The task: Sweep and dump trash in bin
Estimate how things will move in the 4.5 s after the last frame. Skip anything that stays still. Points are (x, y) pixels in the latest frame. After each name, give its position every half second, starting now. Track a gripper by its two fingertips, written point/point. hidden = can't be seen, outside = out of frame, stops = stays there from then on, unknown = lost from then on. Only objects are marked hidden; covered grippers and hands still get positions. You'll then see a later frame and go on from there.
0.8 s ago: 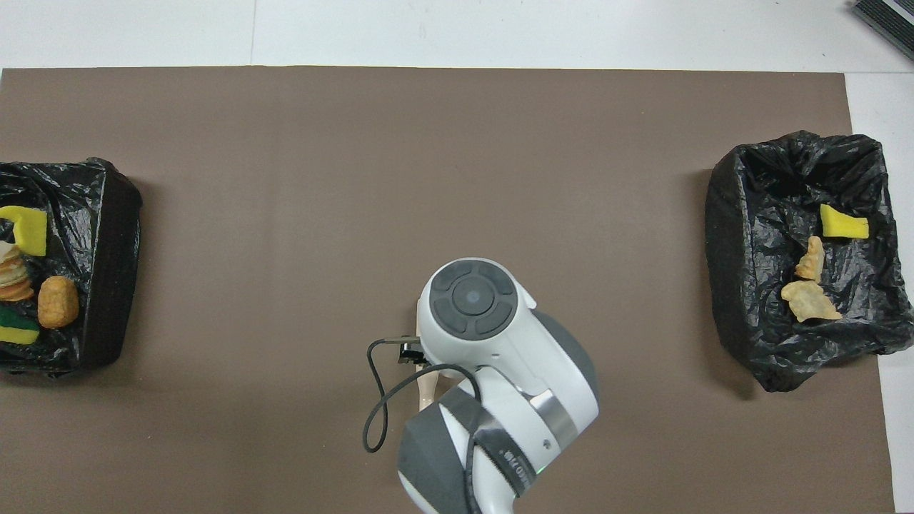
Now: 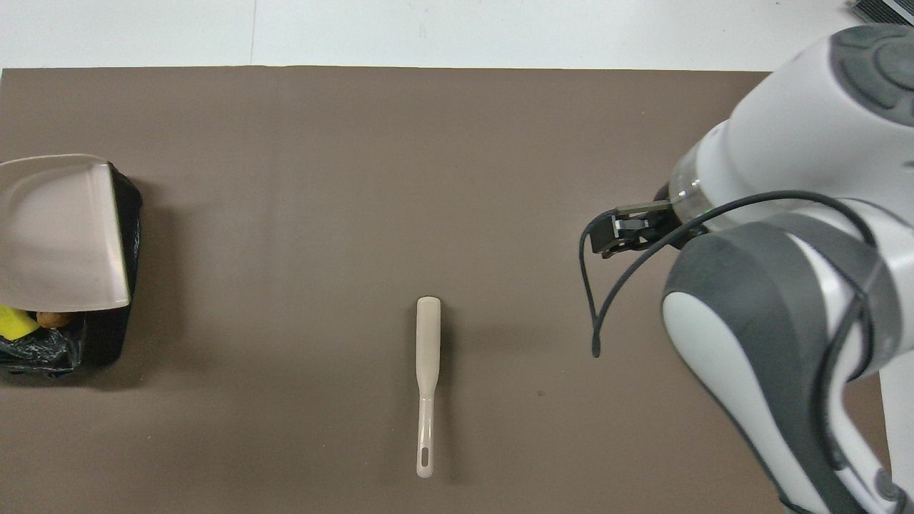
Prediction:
beige dustpan: (46, 236) (225, 194) (329, 156) (382, 154) (424, 160) (432, 180) stops
robot's left gripper: outside (151, 245)/(139, 229) (301, 227)/(284, 219) (375, 217)/(357, 213) (430, 230)/(413, 228) (437, 239)/(420, 238) (435, 221)/(383, 221) (340, 213)/(278, 211) (189, 225)/(113, 214) (87, 249)/outside
robot's right gripper: (675, 245)/(604, 250) (768, 228)/(691, 230) (841, 221)/(761, 222) (905, 230)/(821, 229) (898, 230)/(815, 230) (892, 247)/(810, 247) stops

